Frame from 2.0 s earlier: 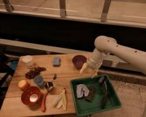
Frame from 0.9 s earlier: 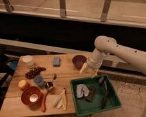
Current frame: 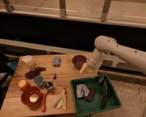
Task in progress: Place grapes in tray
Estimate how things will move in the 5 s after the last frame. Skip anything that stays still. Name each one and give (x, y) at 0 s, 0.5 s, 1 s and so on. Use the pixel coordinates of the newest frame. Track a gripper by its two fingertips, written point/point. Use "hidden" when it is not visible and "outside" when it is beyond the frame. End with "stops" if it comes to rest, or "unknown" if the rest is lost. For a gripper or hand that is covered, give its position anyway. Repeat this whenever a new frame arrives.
robot's right gripper: (81, 74)/(93, 77) (80, 71)/(92, 73) (67, 66)/(79, 67) (62, 64)/(74, 65) (56, 66)/(69, 66) (44, 68)/(57, 67) (41, 67)/(53, 67) (40, 67)/(52, 67) (37, 66)/(48, 66) (33, 68)/(44, 68) (31, 70)/(42, 70)

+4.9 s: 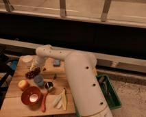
bunch of dark red grapes: (35, 72) (34, 73) (36, 72) (40, 68) (52, 66) (67, 65) (78, 68) (78, 68) (83, 73) (94, 85) (95, 89)
robot's right gripper: (32, 70)/(42, 70) (34, 71)/(41, 71) (38, 70)/(39, 70) (42, 64)/(43, 64) (54, 62)/(55, 62) (69, 61)/(70, 61) (81, 64)/(82, 64) (81, 64)/(82, 64) (86, 69)/(87, 70) (100, 83)/(101, 84) (100, 84)/(101, 85)

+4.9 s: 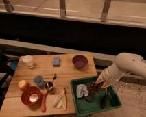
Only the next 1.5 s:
bunch of dark red grapes: (95, 87) (96, 93) (96, 99) (97, 103)
robot's right gripper: (100, 84)/(101, 85) (97, 86)/(98, 87) (100, 97)/(102, 98) (97, 96)/(107, 105)

